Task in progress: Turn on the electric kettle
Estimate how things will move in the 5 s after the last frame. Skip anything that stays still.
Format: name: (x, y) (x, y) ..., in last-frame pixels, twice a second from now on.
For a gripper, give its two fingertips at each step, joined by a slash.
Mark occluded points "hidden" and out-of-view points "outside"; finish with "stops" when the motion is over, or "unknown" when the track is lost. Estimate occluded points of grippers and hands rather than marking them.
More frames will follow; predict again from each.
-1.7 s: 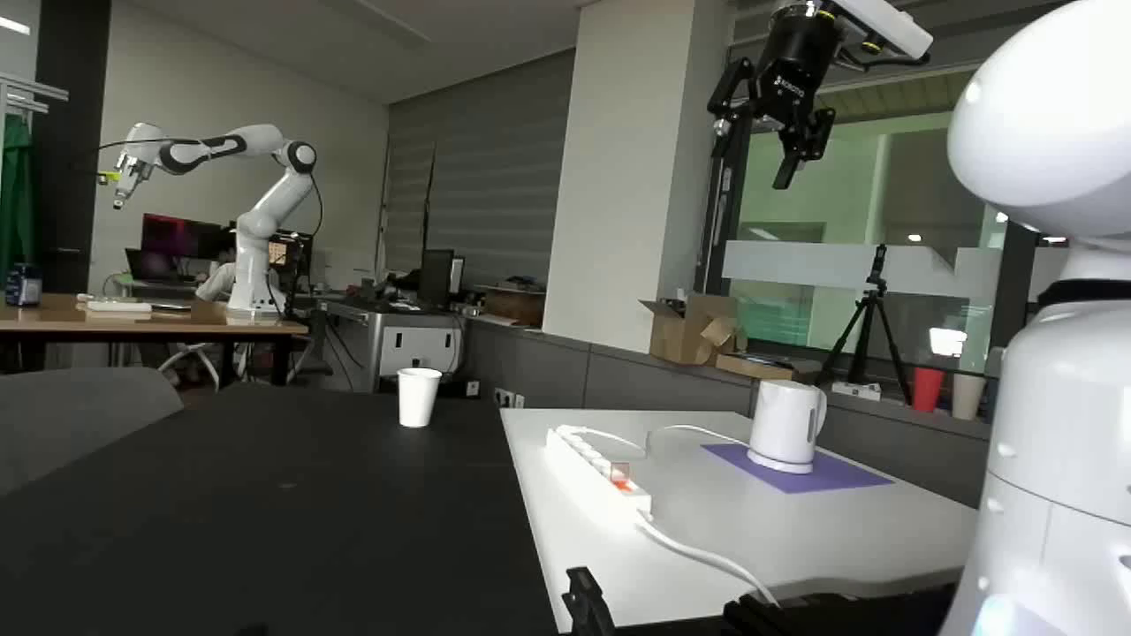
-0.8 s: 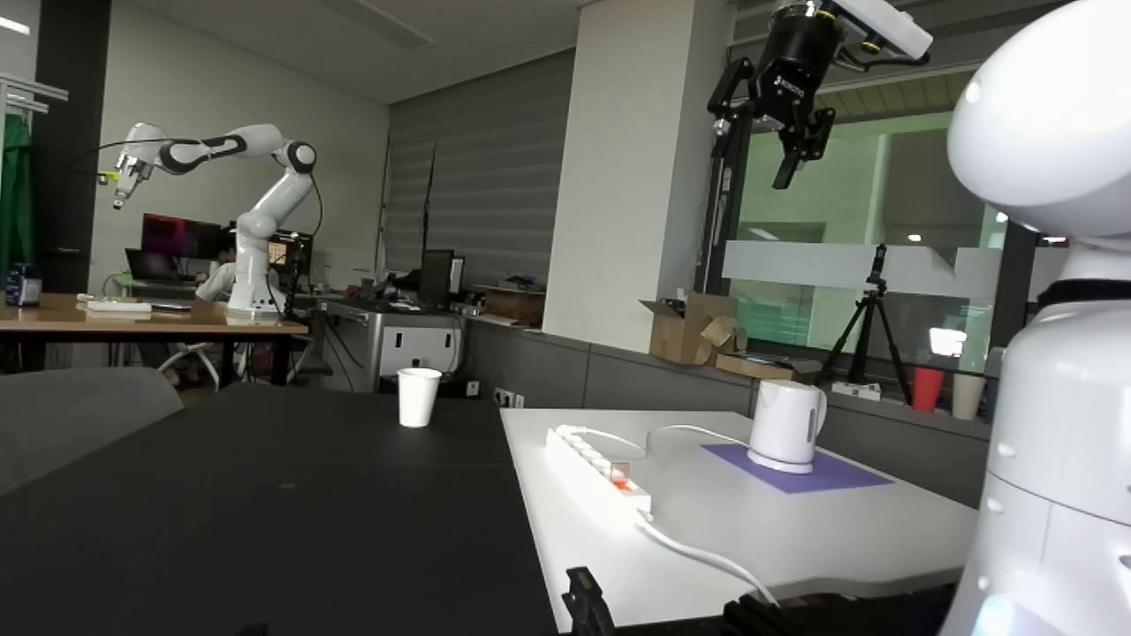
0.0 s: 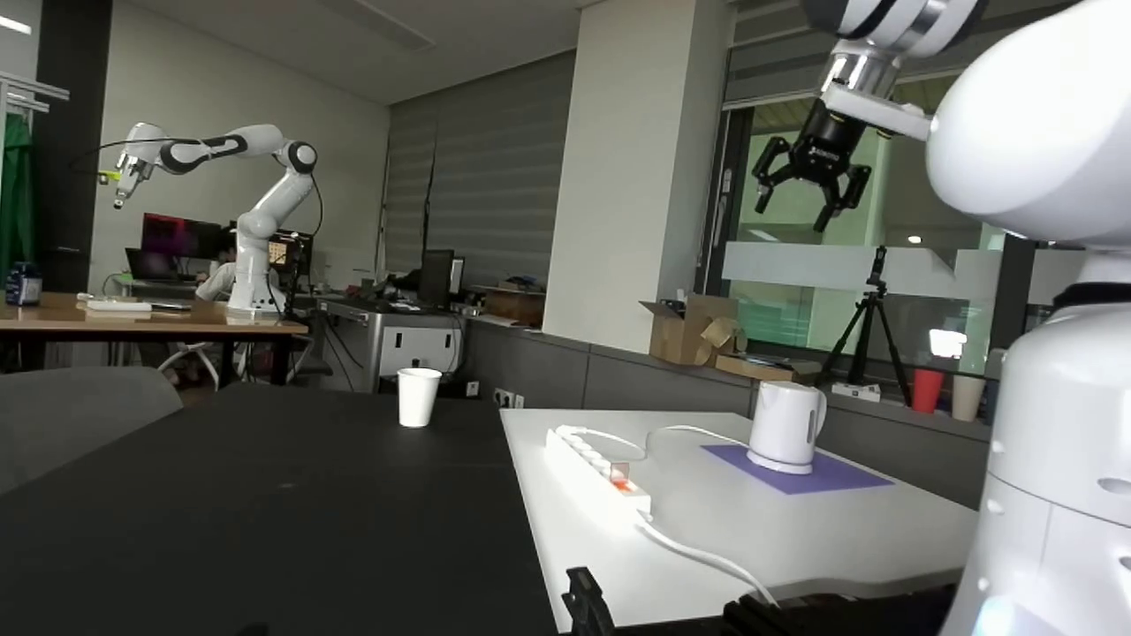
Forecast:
gripper: (814, 227)/(760, 210) (879, 260)/(825, 249) (927, 258)/(872, 250) (925, 258)/(870, 250) (925, 258)/(870, 250) (913, 271)/(861, 261) (879, 310)/(836, 302) (850, 346)/(832, 341) (844, 366)/(844, 365) (845, 385)/(845, 385) (839, 385)/(838, 385)

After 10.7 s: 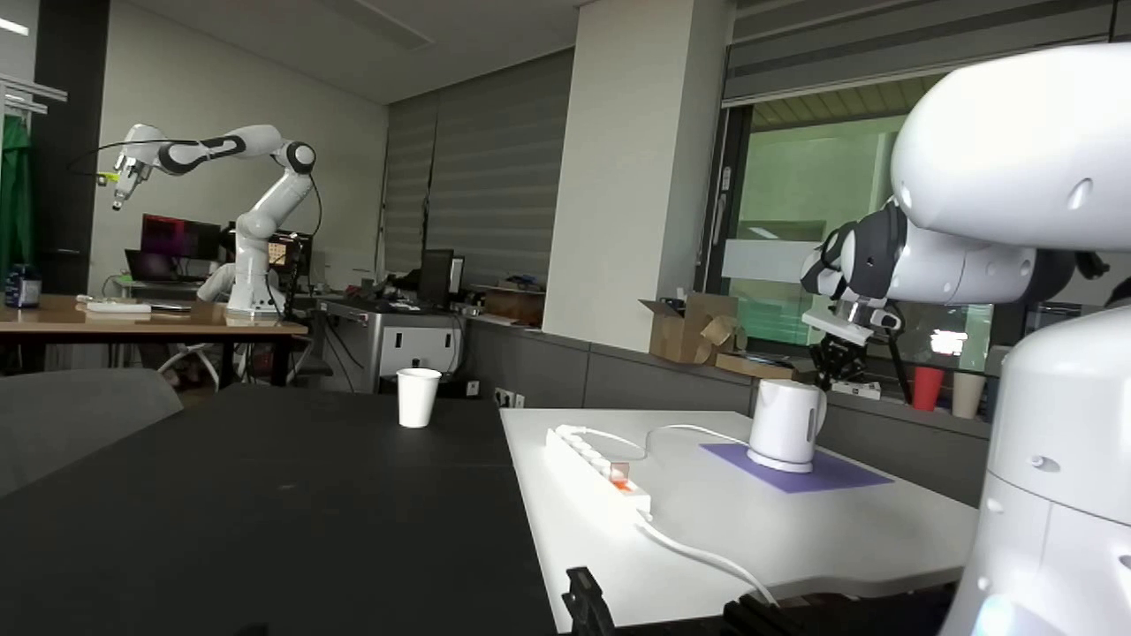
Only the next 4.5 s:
gripper: (826, 390)/(826, 390) (825, 388)/(825, 388) (825, 389)/(824, 389) (823, 387)/(822, 387) (822, 387)/(822, 387) (823, 388)/(823, 388) (830, 394)/(830, 393) (833, 400)/(833, 400) (834, 376)/(828, 373) (849, 323)/(820, 318)

